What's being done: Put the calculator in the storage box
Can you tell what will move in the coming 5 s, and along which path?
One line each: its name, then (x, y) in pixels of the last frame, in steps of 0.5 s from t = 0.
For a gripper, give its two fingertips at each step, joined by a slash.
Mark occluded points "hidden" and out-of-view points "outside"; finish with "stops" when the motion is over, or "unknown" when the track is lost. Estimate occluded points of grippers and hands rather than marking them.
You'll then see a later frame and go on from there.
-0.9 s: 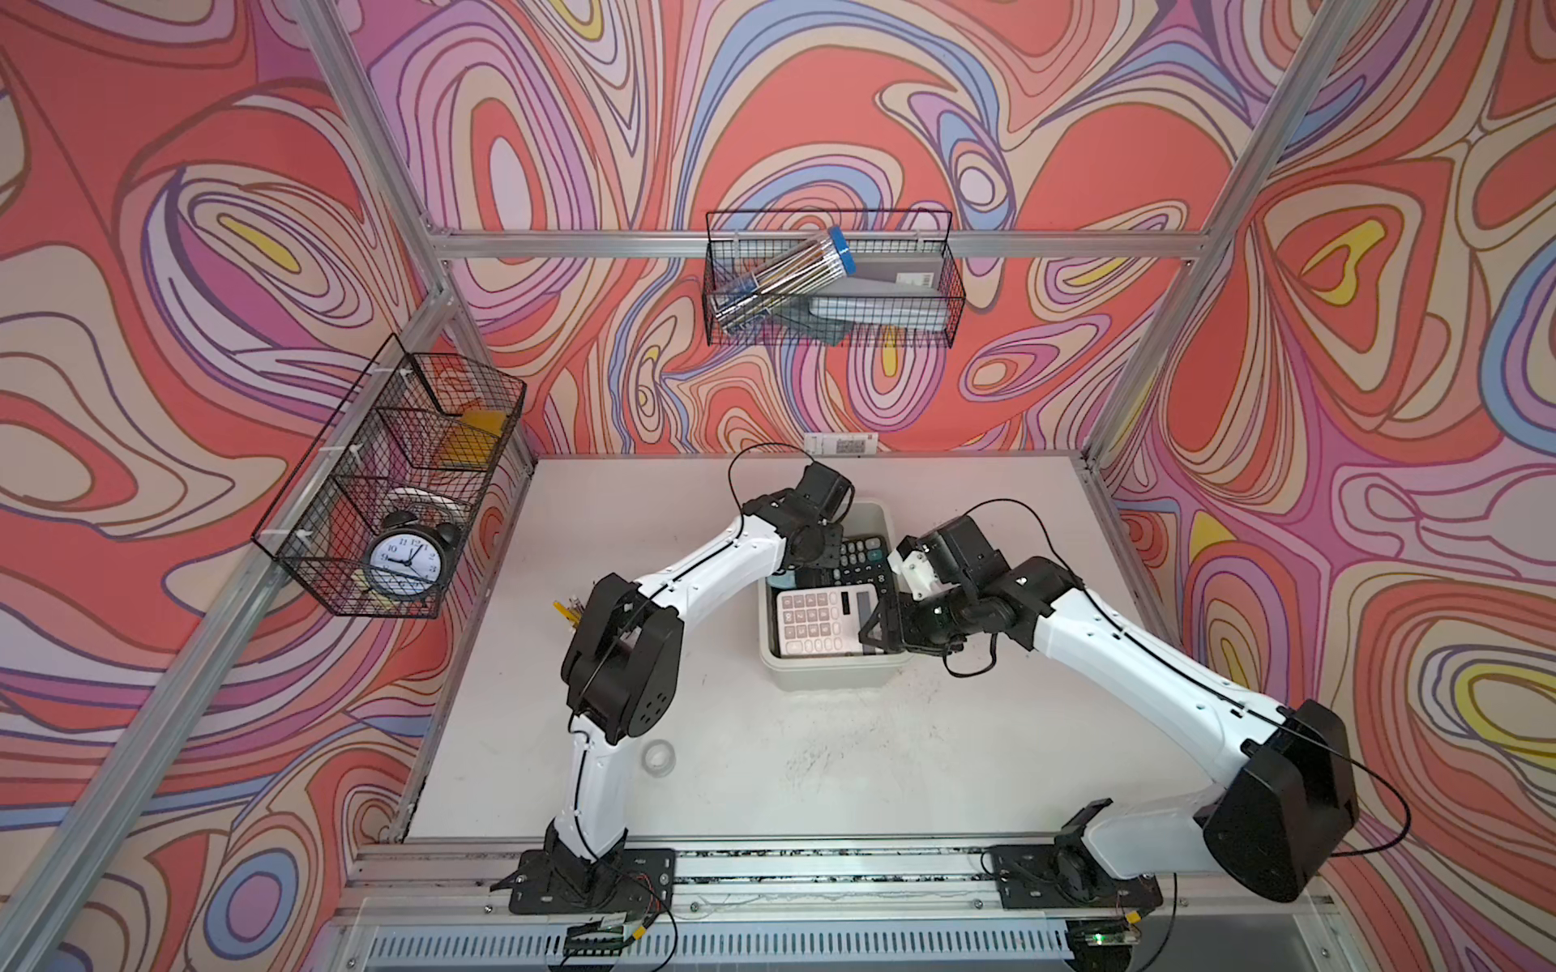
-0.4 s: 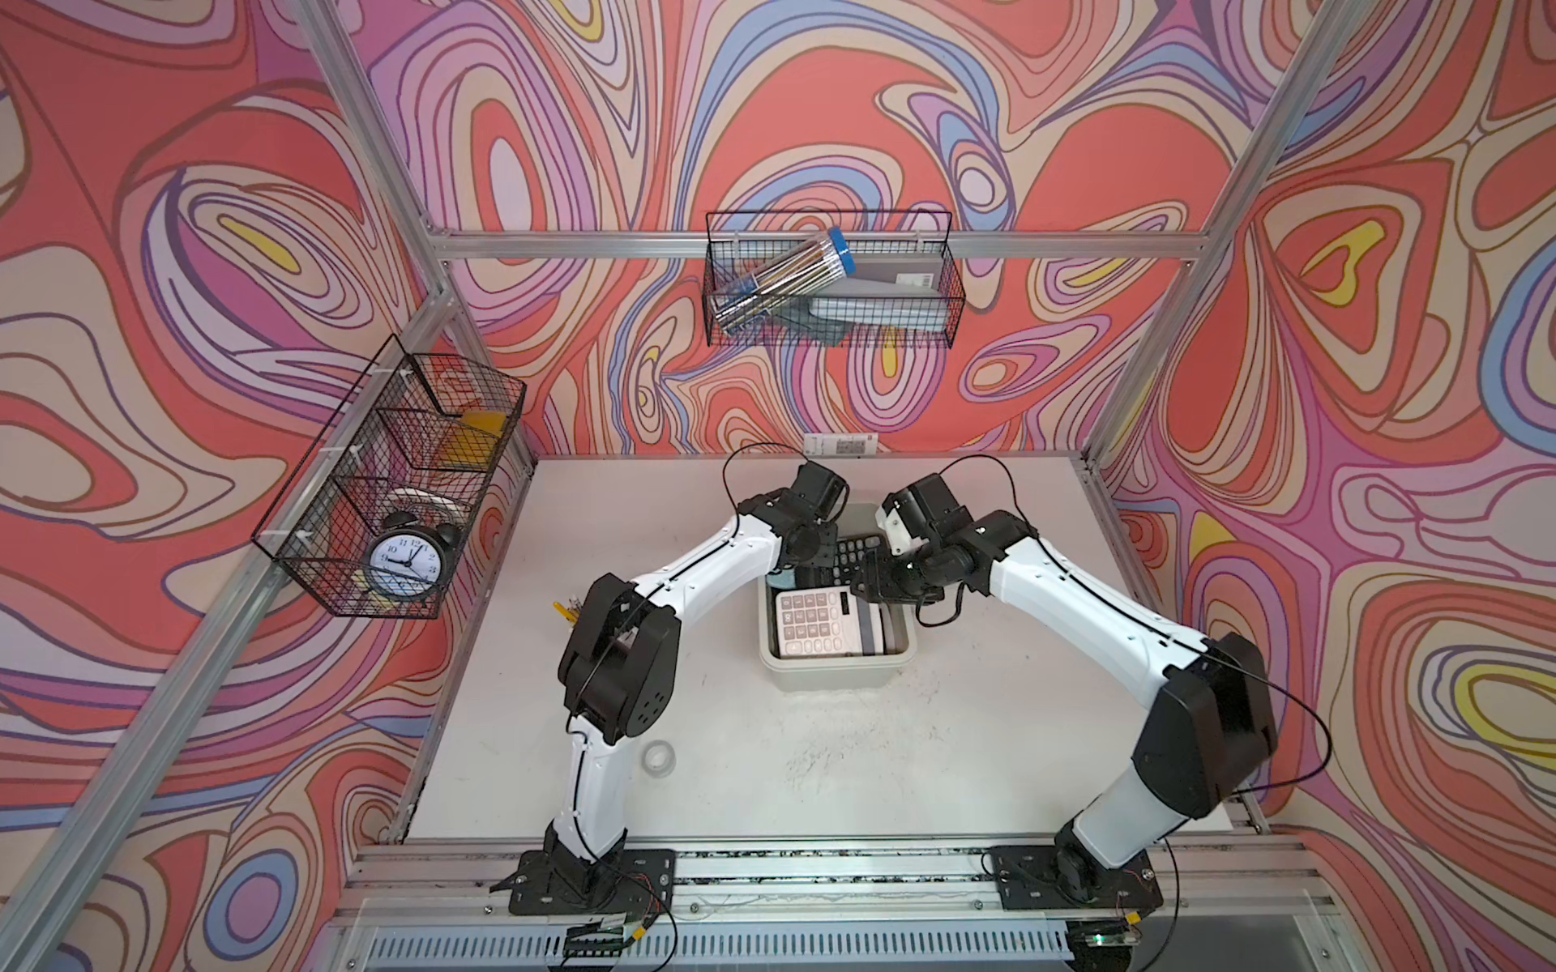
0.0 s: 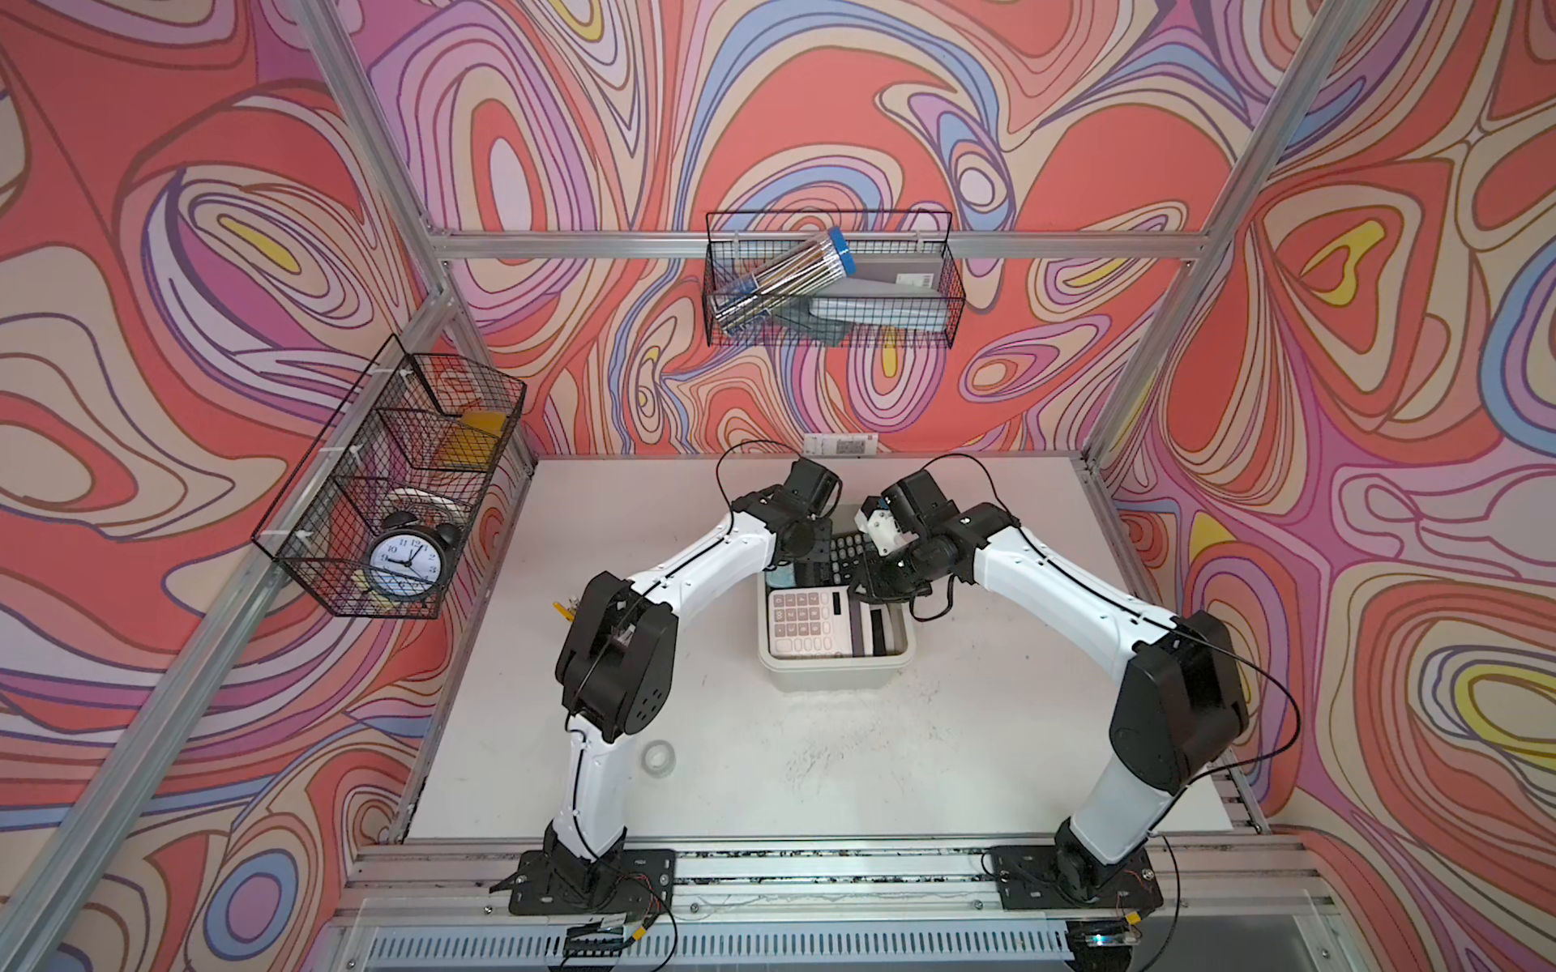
robot's left gripper: (803, 543)/(810, 543) (800, 538)/(808, 538) (793, 531)/(806, 531) (751, 539)/(800, 537) (690, 602)/(753, 596) (618, 684)/(682, 663) (592, 676)/(660, 659) (567, 652)/(635, 634) (562, 646)/(630, 629) (571, 641)/(637, 627) (572, 634)/(634, 622)
robot's right gripper: (850, 595)/(861, 595) (849, 607)/(857, 606) (857, 595)/(883, 593) (881, 585)/(917, 586) (899, 569)/(958, 572) (926, 568)/(989, 572) (967, 575)/(1033, 581) (982, 571)/(1047, 577) (976, 568)/(1039, 574) stops

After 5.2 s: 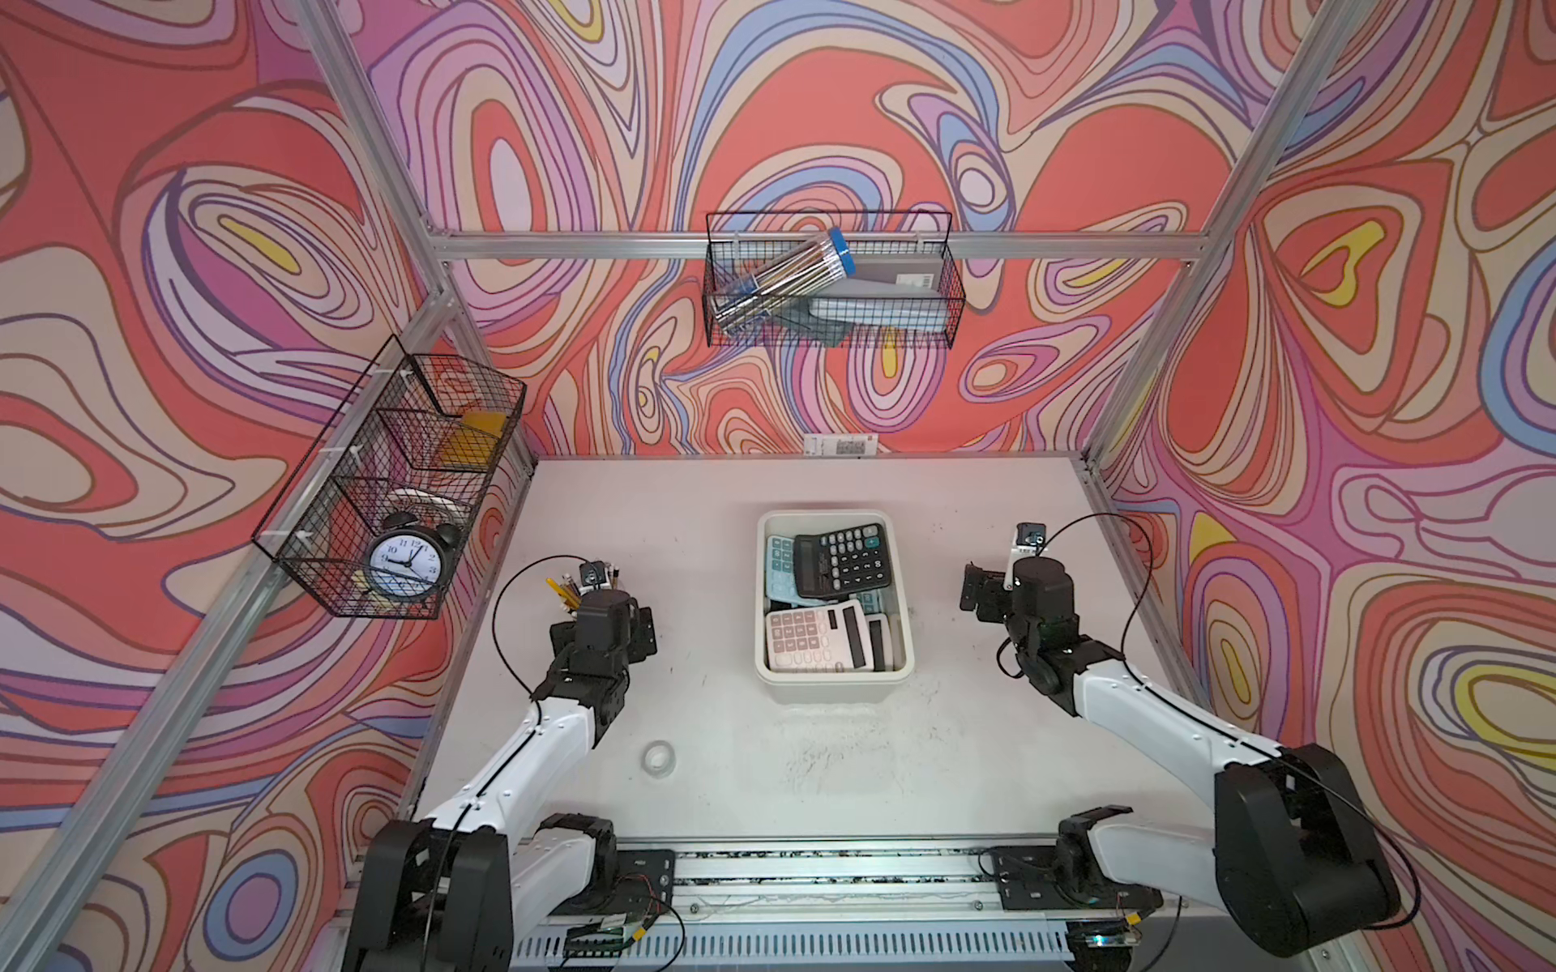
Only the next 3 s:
metal cup of pencils: (593, 610) (607, 586) (618, 566) (618, 566) (619, 565) stops
robot's left gripper: (575, 625)/(635, 614) (591, 588)/(649, 582) (598, 581)/(658, 578) (599, 611)/(659, 608) (615, 601)/(674, 607) (617, 583)/(675, 590) (617, 588)/(674, 594)

